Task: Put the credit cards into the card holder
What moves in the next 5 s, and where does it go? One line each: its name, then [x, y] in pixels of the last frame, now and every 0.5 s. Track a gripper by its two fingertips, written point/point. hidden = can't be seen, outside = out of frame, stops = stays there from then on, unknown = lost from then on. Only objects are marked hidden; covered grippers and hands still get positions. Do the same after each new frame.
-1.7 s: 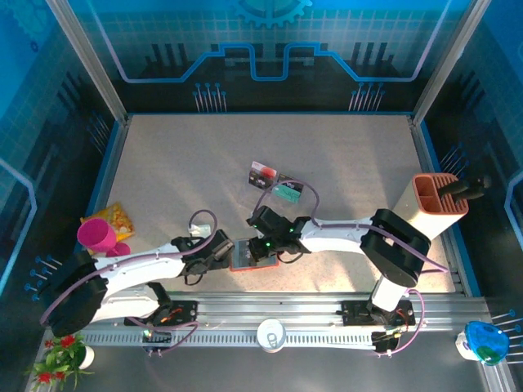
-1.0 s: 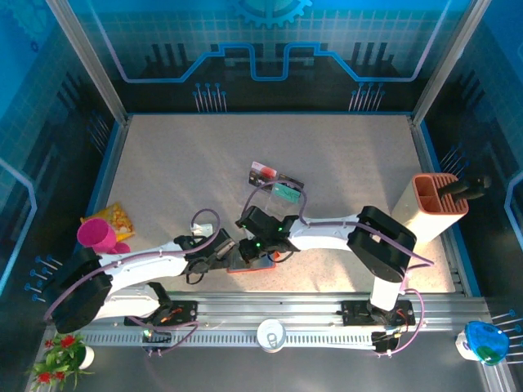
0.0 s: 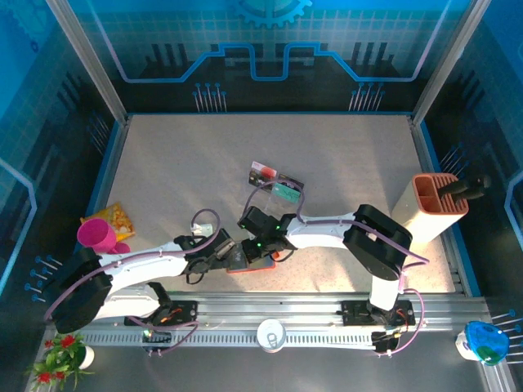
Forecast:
robot's left gripper: [193, 258]/[222, 255] [194, 255]/[224, 251] [203, 248]/[232, 245] [218, 250]/[247, 249] [220, 249]/[249, 248] [219, 253]/[247, 253] [217, 253]/[244, 254] [217, 253]/[244, 254] [216, 253]/[243, 253] [215, 253]/[243, 253] [211, 250]/[240, 249]
robot's right gripper: [249, 254]/[249, 254] [253, 249]/[255, 249] [271, 240]/[275, 239] [265, 241]/[266, 241] [265, 246]/[265, 245] [259, 246]/[260, 246] [261, 245]/[263, 245] [259, 249]/[265, 248] [252, 247]/[259, 247] [252, 247]/[257, 247] [259, 247]/[259, 247]

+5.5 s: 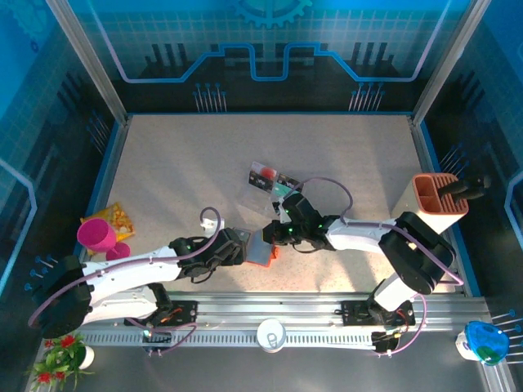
robot's left gripper: [210, 249]/[239, 248] [210, 246]/[239, 245] [207, 243]/[236, 241] [212, 240]/[241, 239] [213, 240]/[242, 239] [216, 239]/[245, 237] [223, 237]/[249, 231] [224, 238]/[250, 232] [223, 242]/[250, 236] [225, 241]/[252, 237] [231, 238]/[256, 233]
robot's right gripper: [263, 237]/[263, 237] [252, 237]/[257, 237] [263, 237]/[268, 237] [275, 249]/[288, 248] [275, 248]/[280, 247] [278, 241]/[283, 240] [267, 247]/[267, 247] [269, 251]/[269, 251] stops

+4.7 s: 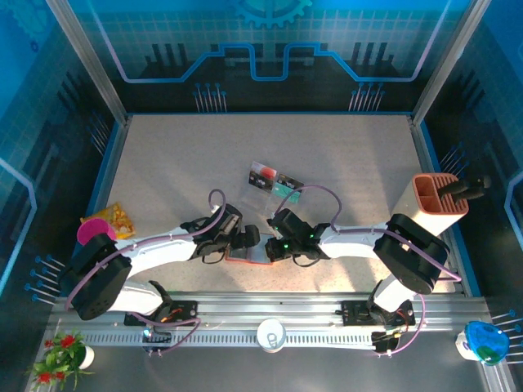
orange card holder: [250, 248] [254, 248] [261, 247] [261, 247] [265, 247] stops
black credit card: [239, 247] [243, 245] [250, 245] [251, 245] hidden hidden hidden hidden hidden hidden hidden
robot's left gripper: [229, 241]/[255, 236] [235, 232]/[259, 227] [247, 236]/[270, 232] [248, 239]/[272, 235] [257, 237]/[281, 234] [267, 243]/[292, 241] [267, 247]/[291, 244] [259, 225]/[283, 220] [225, 228]/[249, 219] [221, 239]/[248, 233] [234, 239]/[261, 239]
robot's right gripper: [269, 251]/[269, 251] [269, 251]/[269, 251] [272, 240]/[274, 240] [281, 245]/[291, 244] [286, 242]/[286, 242] [301, 228]/[307, 229] [306, 232]/[313, 232] [286, 240]/[292, 240] [259, 242]/[262, 241] [277, 253]/[278, 252] [276, 252]/[277, 252]

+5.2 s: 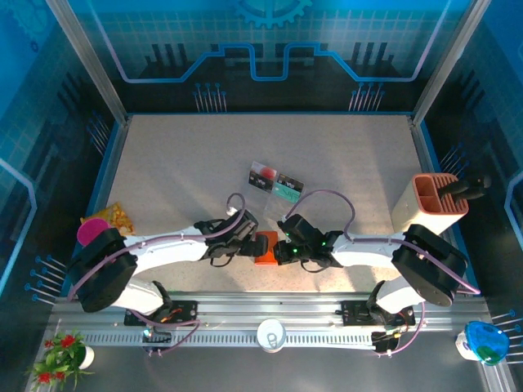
robot's right gripper: [276, 252]/[276, 252] [282, 244]/[286, 243] [283, 243]/[292, 242] [277, 242]/[285, 240] [284, 242]/[285, 242] [280, 241]/[280, 240] [275, 241]/[275, 241] [272, 244]/[272, 244] [271, 244]/[272, 244] [276, 240]/[276, 240] [274, 241]/[275, 241]

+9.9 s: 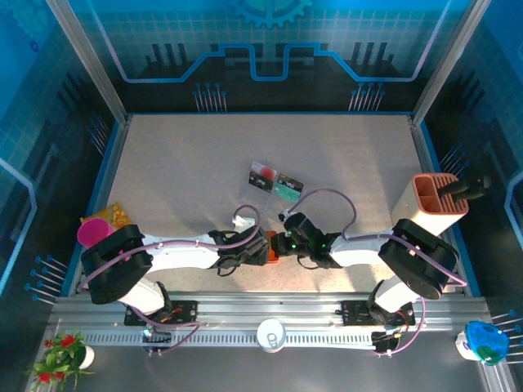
robot's left gripper: [233, 248]/[261, 252] [233, 248]/[261, 252] [233, 248]/[261, 252] [233, 248]/[261, 252] [233, 248]/[261, 251] [221, 240]/[250, 242] [169, 201]/[201, 196] [149, 187]/[181, 181] [159, 190]/[189, 187] [172, 184]/[200, 186] [170, 179]/[197, 179]
robot's right gripper: [273, 243]/[273, 243] [274, 245]/[274, 245] [273, 246]/[274, 246] [272, 244]/[272, 244] [272, 241]/[282, 240] [291, 234]/[306, 233] [327, 224]/[356, 225] [336, 203]/[367, 200] [348, 193]/[378, 192] [343, 185]/[373, 182] [337, 183]/[365, 179]

